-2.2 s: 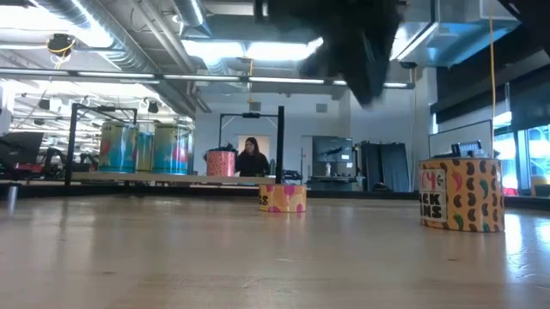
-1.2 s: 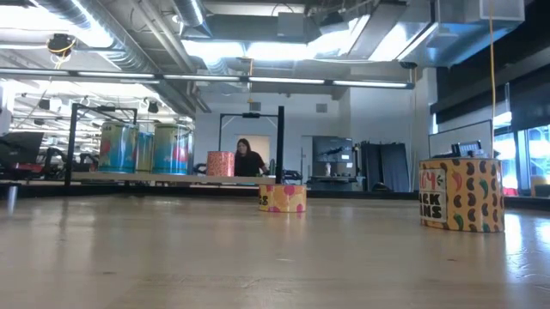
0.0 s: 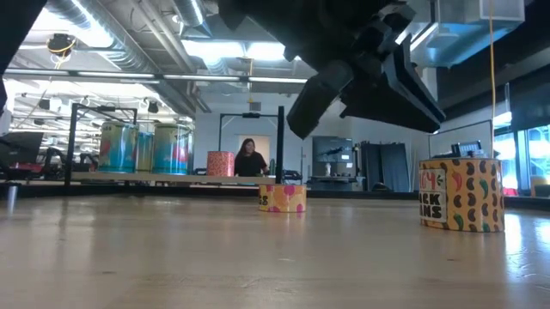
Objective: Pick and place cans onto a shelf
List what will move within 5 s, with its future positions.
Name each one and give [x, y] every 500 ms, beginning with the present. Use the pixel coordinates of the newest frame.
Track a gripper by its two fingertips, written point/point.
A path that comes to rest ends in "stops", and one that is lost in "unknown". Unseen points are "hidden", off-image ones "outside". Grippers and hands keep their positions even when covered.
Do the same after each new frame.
orange black beans can: [462, 195] [462, 195] [463, 195] [464, 195] [466, 195] [467, 195] [467, 193] [483, 190] [506, 192] [538, 193] [548, 193]
robot's left gripper: [441, 119]/[438, 126] [444, 120]/[440, 127] [442, 123]/[438, 129] [439, 155]/[434, 162] [444, 149]/[440, 156] [446, 164]/[441, 172] [435, 182]/[432, 187] [431, 164]/[431, 164] [448, 70]/[448, 70] [427, 92]/[429, 89] [427, 119]/[437, 109]

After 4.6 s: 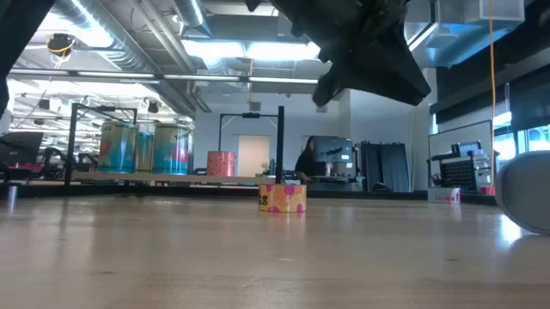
orange black beans can: [545, 193] [548, 193] [548, 193] [548, 194] [524, 193] [497, 193] [481, 193] [482, 185] [481, 177] [456, 189] [445, 196]
robot's left gripper: [422, 97]/[427, 92] [443, 124]/[455, 113] [548, 108]/outside [506, 131]/[519, 118] [442, 180]/[452, 172] [435, 191]/[446, 183] [421, 201]/[432, 194] [421, 201]/[432, 194] [421, 205]/[432, 198] [376, 228]/[387, 224] [339, 226]/[348, 225]
robot's right gripper: outside outside outside outside outside outside [536, 175]/[523, 172] [527, 166]/[515, 164] [485, 151]/[476, 148] [451, 156]/[443, 153] [451, 121]/[443, 124]

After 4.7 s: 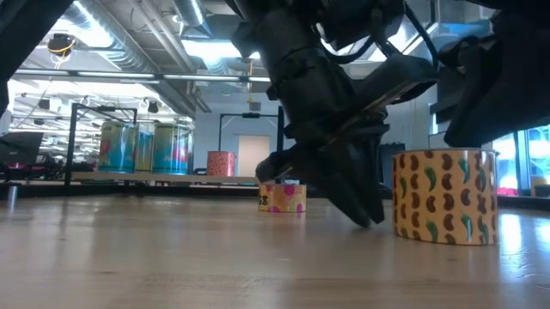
orange black beans can: [445, 197] [445, 195] [446, 194] [445, 193] [439, 195] [427, 191] [318, 109] [195, 151] [190, 175] [187, 189] [187, 189]
robot's left gripper: [351, 233]/[361, 231] [337, 221]/[345, 220] [314, 205]/[322, 204] [316, 186]/[323, 185] [297, 165]/[305, 164] [236, 98]/[242, 96] [188, 50]/[193, 48] outside outside outside outside
robot's right gripper: [452, 154]/[443, 150] [449, 138]/[444, 142] [438, 154]/[433, 157] [441, 172]/[436, 175] [439, 186]/[434, 189] [404, 169]/[404, 169] [313, 105]/[312, 106] [203, 134]/[203, 134] [185, 175]/[187, 176] [177, 83]/[180, 92] outside

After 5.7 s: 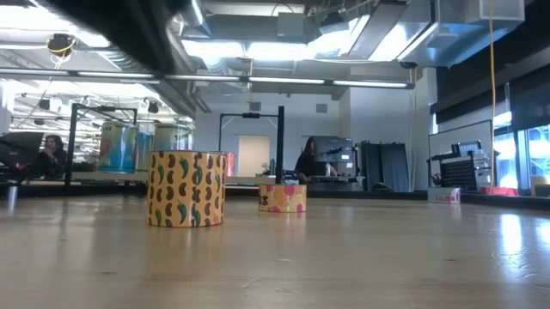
orange black beans can: [187, 189] [199, 189] [202, 189] [205, 184] [210, 166] [216, 148] [221, 128] [219, 126] [213, 143] [213, 157] [221, 161]
robot's left gripper: [172, 68]/[163, 65] [200, 151]/[194, 154] [207, 148]/[201, 150] [219, 152]/[215, 155] [218, 165]/[215, 167] [215, 169]/[214, 169] [228, 104]/[228, 104] [229, 120]/[229, 120] [224, 132]/[224, 132] [219, 148]/[219, 148] [231, 146]/[232, 146]

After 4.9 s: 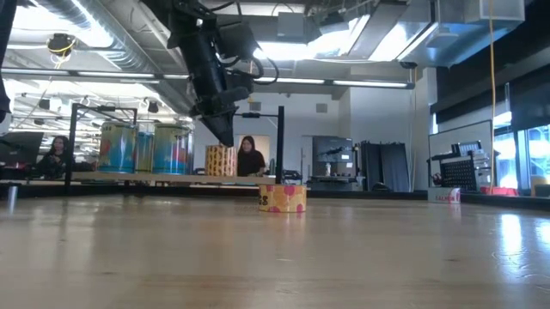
robot's left gripper: [231, 146]/[232, 146] [232, 134]/[233, 134] [250, 73]/[249, 70] [270, 82]/[268, 81] [271, 80]/[269, 79] [301, 109]/[300, 108] [279, 152]/[278, 152] [276, 169]/[274, 169] [289, 183]/[288, 184] [290, 188]/[289, 190] [283, 199]/[283, 199]

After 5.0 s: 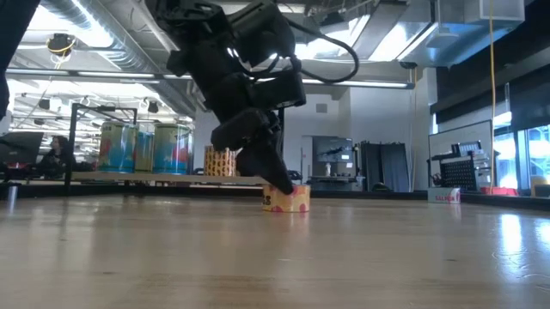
short yellow can with pink spots: [286, 198] [263, 181] [290, 88] [271, 44] [262, 100] [253, 139] [256, 157] [254, 164] [254, 167] stops
robot's left gripper: [283, 199]/[283, 199] [266, 176]/[266, 176] [296, 82]/[296, 82] [279, 32]/[279, 32] [272, 90]/[272, 90] [267, 131]/[267, 131] [265, 149]/[265, 149] [264, 156]/[264, 156] [263, 157]/[264, 157] [264, 150]/[265, 150] [266, 87]/[267, 87]

